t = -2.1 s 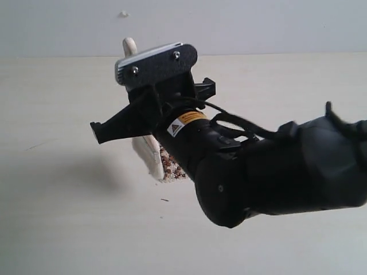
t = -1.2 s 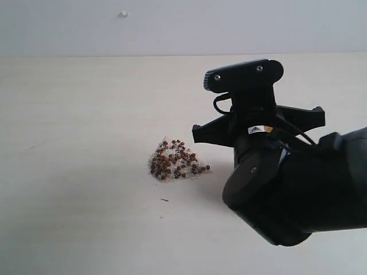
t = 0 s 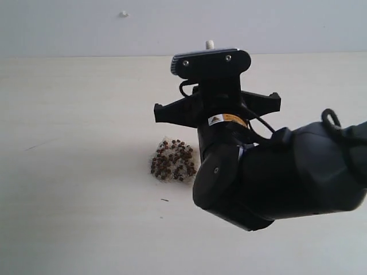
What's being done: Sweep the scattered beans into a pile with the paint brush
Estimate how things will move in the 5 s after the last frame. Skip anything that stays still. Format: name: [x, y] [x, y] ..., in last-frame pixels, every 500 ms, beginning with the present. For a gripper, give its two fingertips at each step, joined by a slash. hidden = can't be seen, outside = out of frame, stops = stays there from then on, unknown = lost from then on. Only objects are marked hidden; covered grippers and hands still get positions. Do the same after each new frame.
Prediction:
wooden paint brush: [212, 126] [208, 124] [204, 121] [199, 115] [192, 96] [185, 77] [156, 115] [153, 119] [198, 131] [244, 142] [261, 157]
robot's right gripper: [206, 83]/[213, 82] [215, 58]/[223, 57] [219, 59]/[227, 57] [178, 89]/[184, 86] [171, 71]/[178, 68] [160, 56]/[165, 50] [135, 100]/[137, 94] [130, 105]/[132, 99] [178, 45]/[183, 41] [252, 87]/[259, 85] [231, 102]/[236, 103]

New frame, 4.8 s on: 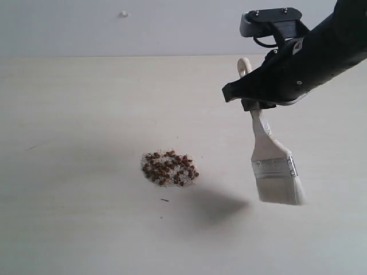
wooden paint brush: [272, 149] [244, 170] [252, 174] [247, 171] [231, 180] [229, 182] stops
robot's right gripper: [244, 104]/[251, 103] [223, 125]/[228, 126] [219, 137]/[224, 138] [225, 132]/[230, 134] [211, 144]/[216, 147] [206, 140]/[216, 146] [226, 126]/[240, 130] [281, 75]/[281, 75] [349, 95]/[349, 95] outside outside

